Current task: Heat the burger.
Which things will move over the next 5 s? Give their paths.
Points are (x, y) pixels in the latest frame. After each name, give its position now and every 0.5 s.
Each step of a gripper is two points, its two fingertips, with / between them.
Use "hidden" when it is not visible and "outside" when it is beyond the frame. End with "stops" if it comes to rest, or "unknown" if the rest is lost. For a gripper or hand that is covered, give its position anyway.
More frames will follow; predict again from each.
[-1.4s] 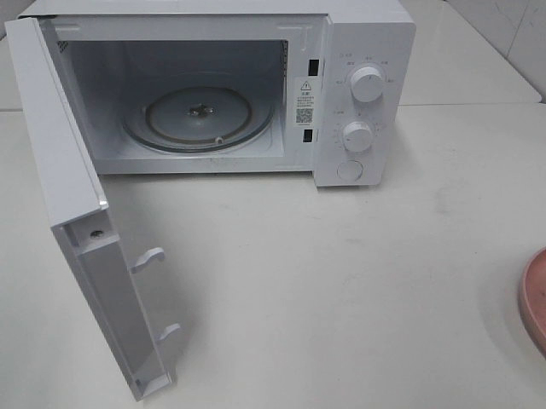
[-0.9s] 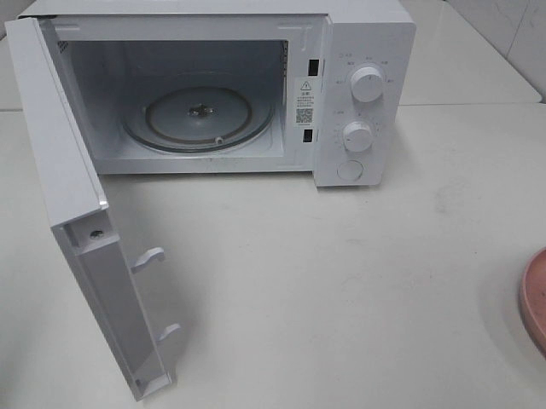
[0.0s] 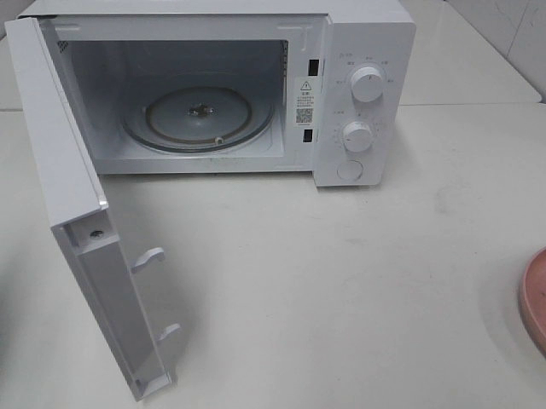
white microwave door: (85, 203) (90, 201) (102, 194) (145, 166) (166, 140) (174, 115) (175, 107) stops
black robot gripper: outside outside (54, 151)/(47, 217) (112, 147)/(119, 209) (174, 120)/(199, 174) (209, 87)/(249, 126) (236, 83)/(278, 116) (263, 108)/(298, 137) (283, 216)/(297, 248) (238, 298)/(241, 348) outside

